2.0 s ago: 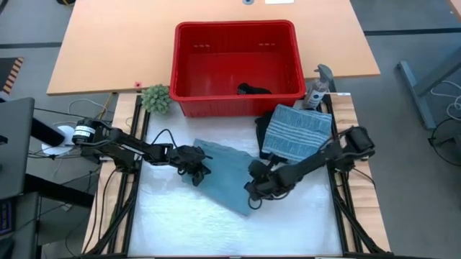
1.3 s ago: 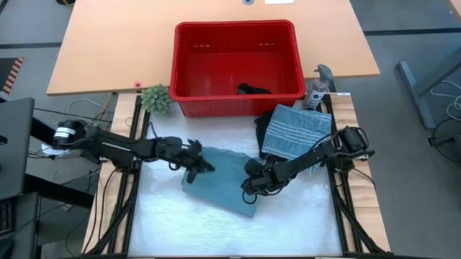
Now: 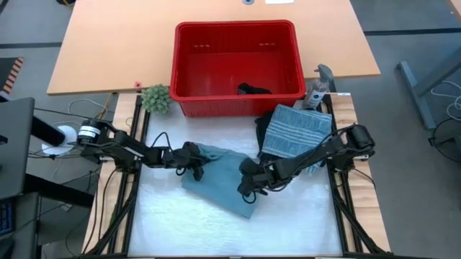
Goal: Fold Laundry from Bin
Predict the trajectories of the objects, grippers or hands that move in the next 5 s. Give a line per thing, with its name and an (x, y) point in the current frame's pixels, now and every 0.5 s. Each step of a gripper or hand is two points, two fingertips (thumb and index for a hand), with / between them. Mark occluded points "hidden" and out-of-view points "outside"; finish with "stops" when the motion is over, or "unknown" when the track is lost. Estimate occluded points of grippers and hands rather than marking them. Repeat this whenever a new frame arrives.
plain teal towel: (225, 180) (225, 181) (226, 184) (225, 187) (223, 188) stops
robot's left gripper: (208, 162)/(208, 162) (211, 162)/(211, 162) (219, 159)/(219, 159) (210, 164)/(210, 164) (196, 145)/(196, 145) (185, 171)/(185, 171) (184, 193)/(184, 193) (189, 193)/(189, 193) (187, 194)/(187, 194) (188, 196)/(188, 196) (188, 202)/(188, 202)
robot's right gripper: (242, 171)/(242, 171) (228, 190)/(228, 190) (230, 212)/(230, 212) (231, 212)/(231, 212) (231, 213)/(231, 213) (231, 211)/(231, 211) (229, 207)/(229, 207) (228, 205)/(228, 205) (229, 194)/(229, 194) (247, 174)/(247, 174) (248, 177)/(248, 177)

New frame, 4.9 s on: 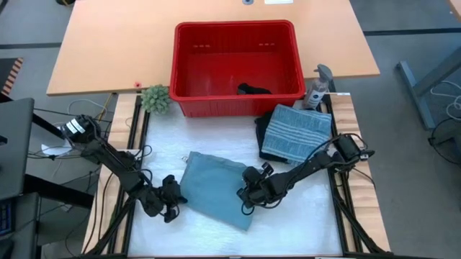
robot's left gripper: (187, 203)/(187, 203) (186, 182)/(186, 183) (171, 164)/(166, 173) (170, 173)/(163, 180) (173, 169)/(170, 177) (174, 162)/(178, 165) (175, 168)/(181, 172) (180, 177)/(185, 183) (181, 170)/(187, 175) (181, 165)/(188, 171) (179, 165)/(187, 171)
robot's right gripper: (248, 177)/(248, 177) (247, 176)/(247, 176) (244, 182)/(247, 177) (228, 156)/(232, 144) (225, 174)/(225, 163) (248, 180)/(248, 168) (266, 175)/(278, 171) (264, 195)/(275, 196) (256, 193)/(268, 194) (256, 193)/(267, 195) (254, 194)/(264, 198)

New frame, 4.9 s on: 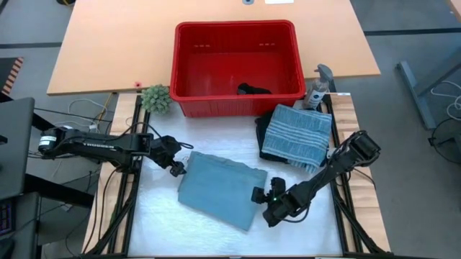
plain teal towel: (221, 189) (221, 189) (221, 189) (221, 189) (221, 189) (221, 189) (221, 189) (216, 189) (229, 175) (248, 156) (269, 139)
robot's left gripper: (179, 166)/(186, 172) (182, 167)/(189, 173) (186, 172)/(191, 177) (184, 168)/(188, 174) (185, 172)/(189, 180) (186, 170)/(193, 178) (188, 174)/(195, 179) (191, 175)/(192, 175) (202, 173)/(202, 174) (214, 157)/(214, 157) (241, 134)/(241, 134)
robot's right gripper: (254, 195)/(264, 199) (253, 193)/(263, 196) (253, 194)/(263, 197) (252, 194)/(263, 197) (252, 194)/(263, 196) (252, 194)/(263, 196) (249, 191)/(259, 194) (243, 197)/(244, 197) (251, 187)/(252, 187) (274, 164)/(275, 164) (301, 132)/(302, 132)

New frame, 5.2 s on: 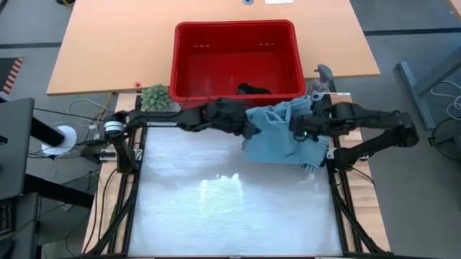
plain teal towel: (282, 132) (293, 127) (296, 130) (299, 131) (300, 131) (300, 131) stops
robot's left gripper: (259, 131)/(260, 132) (266, 128)/(267, 128) (268, 127)/(269, 127) (271, 124)/(272, 124) (272, 120)/(276, 121) (268, 120)/(272, 120) (261, 115)/(265, 117) (260, 115)/(263, 119) (262, 117)/(264, 118) (271, 121)/(273, 128) (281, 131)/(282, 140)
robot's right gripper: (305, 122)/(307, 123) (322, 118)/(323, 118) (332, 128)/(333, 128) (337, 126)/(338, 126) (335, 124)/(349, 126) (333, 108)/(348, 110) (318, 106)/(330, 104) (306, 119)/(316, 115) (301, 129)/(312, 127) (299, 134)/(310, 132) (299, 134)/(309, 132)

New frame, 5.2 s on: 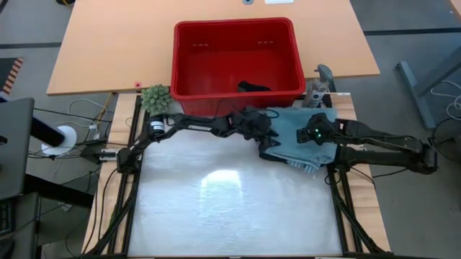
robot's left gripper: (279, 136)/(281, 143) (276, 138)/(278, 142) (286, 136)/(285, 139) (289, 127)/(288, 130) (276, 121)/(278, 126) (266, 117)/(268, 121) (285, 131)/(285, 137) (283, 136)/(283, 139) (286, 140)/(286, 140) (263, 93)/(263, 93) (234, 58)/(234, 58)
robot's right gripper: (298, 134)/(309, 133) (298, 135)/(309, 133) (297, 127)/(307, 124) (304, 126)/(314, 121) (307, 133)/(317, 127) (310, 139)/(319, 132) (318, 148)/(326, 142) (324, 149)/(327, 147) (324, 148)/(325, 147) (319, 123)/(319, 123) (278, 76)/(278, 76)

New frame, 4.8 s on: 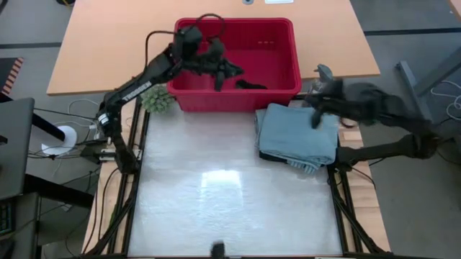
black cloth with white tag: (250, 87) (250, 87) (250, 87) (250, 87) (251, 94) (251, 94) (251, 94) (250, 94) (247, 89) (238, 63) (226, 71)
hand on the left: outside outside (206, 234)/(198, 213) (214, 253)/(211, 233) outside (218, 248)/(212, 224) (222, 241)/(219, 219) outside (224, 245)/(221, 222) (216, 244)/(206, 220) outside
hand on the right: outside outside (274, 238)/(291, 217) (283, 244)/(300, 219) (283, 242)/(299, 216) (278, 237)/(293, 215) (287, 226)/(302, 204) outside (297, 233)/(314, 206) (312, 241)/(330, 210) outside
robot's left gripper: (244, 72)/(244, 72) (228, 56)/(228, 56) (229, 67)/(229, 67) (232, 85)/(232, 85) (237, 102)/(237, 102) (238, 80)/(238, 80) (246, 79)/(248, 83) (242, 93)/(243, 99) (244, 85)/(244, 85) (236, 46)/(236, 46) (218, 42)/(218, 42)
robot's right gripper: (300, 97)/(301, 96) (265, 47)/(265, 47) (253, 64)/(253, 63) (260, 72)/(261, 71) (261, 71)/(261, 70) (250, 70)/(251, 68) (258, 52)/(264, 46) (258, 51)/(264, 45) (259, 49)/(265, 43) (268, 39)/(275, 32) (269, 55)/(271, 43)

